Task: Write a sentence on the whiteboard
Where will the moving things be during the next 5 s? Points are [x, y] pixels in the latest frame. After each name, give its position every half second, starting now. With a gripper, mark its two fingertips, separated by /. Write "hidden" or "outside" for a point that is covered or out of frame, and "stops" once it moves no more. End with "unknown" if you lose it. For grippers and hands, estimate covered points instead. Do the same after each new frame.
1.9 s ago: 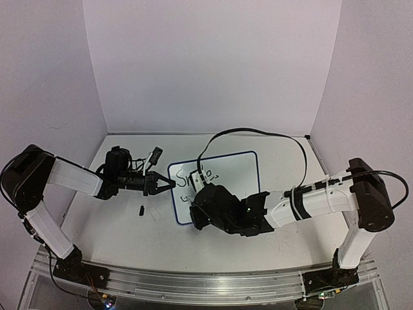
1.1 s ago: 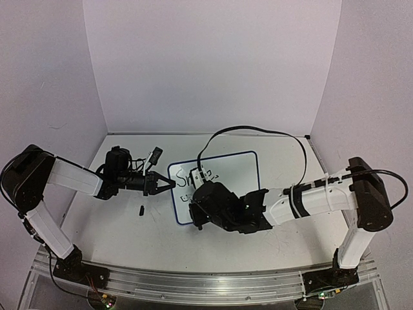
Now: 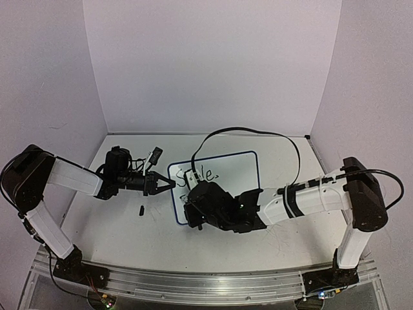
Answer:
whiteboard marker: [190, 204] [191, 206] [194, 208] [196, 209] [198, 209] [200, 208] [202, 207] [203, 205] [201, 201] [200, 201] [200, 205]
right gripper: [185, 205]/[188, 201] [187, 206]/[190, 203] [189, 208]/[192, 205] [191, 209]/[194, 206] [193, 209]/[195, 206] [195, 208]/[197, 205] [197, 207]/[199, 204] [197, 205]/[200, 201] [195, 201]/[198, 198] [195, 201]/[197, 198] [195, 205]/[197, 201]

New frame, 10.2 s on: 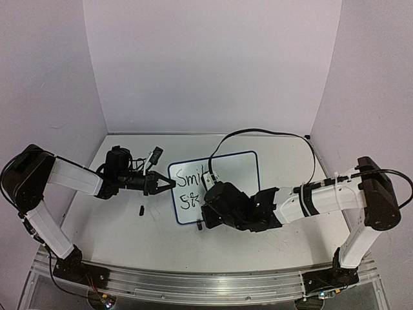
whiteboard marker: [207, 205] [209, 206] [210, 205] [210, 204] [210, 201] [210, 202] [211, 202] [215, 200] [220, 199] [219, 198] [216, 197]
right gripper: [202, 206]/[205, 203] [204, 206]/[207, 203] [205, 205]/[207, 202] [205, 204]/[207, 201] [205, 202]/[208, 198] [204, 202]/[207, 199] [206, 202]/[208, 199] [210, 200]/[213, 197] [215, 199]/[218, 196] [214, 197]/[216, 194] [210, 197]/[213, 193]

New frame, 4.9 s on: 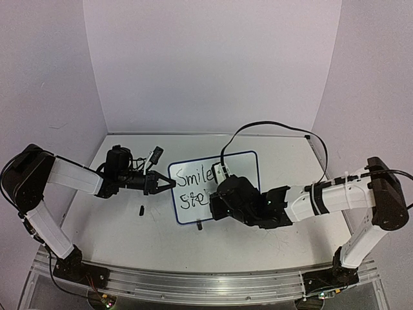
whiteboard marker: [216, 197] [216, 200] [217, 212] [218, 208] [219, 204] [220, 204] [222, 203] [218, 205] [226, 206] [240, 206] [238, 202]
right gripper: [210, 196]/[213, 193] [211, 200]/[214, 197] [212, 213]/[214, 210] [212, 208]/[215, 205] [213, 204]/[216, 201] [215, 204]/[217, 201] [216, 203]/[218, 200] [213, 206]/[215, 202] [221, 206]/[223, 203] [235, 205]/[238, 202] [232, 201]/[235, 198]

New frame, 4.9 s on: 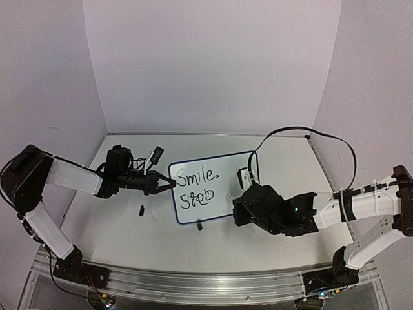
whiteboard marker: [238, 203] [236, 201] [238, 196] [240, 195] [236, 196] [229, 198] [222, 200] [226, 198] [232, 195] [232, 197] [236, 196]
right gripper: [233, 201]/[236, 198] [230, 200]/[233, 197] [233, 196]/[236, 192] [234, 194]/[237, 191] [230, 195]/[233, 192] [224, 197]/[226, 194] [217, 199]/[220, 196] [221, 197]/[224, 194] [227, 194]/[229, 191] stops

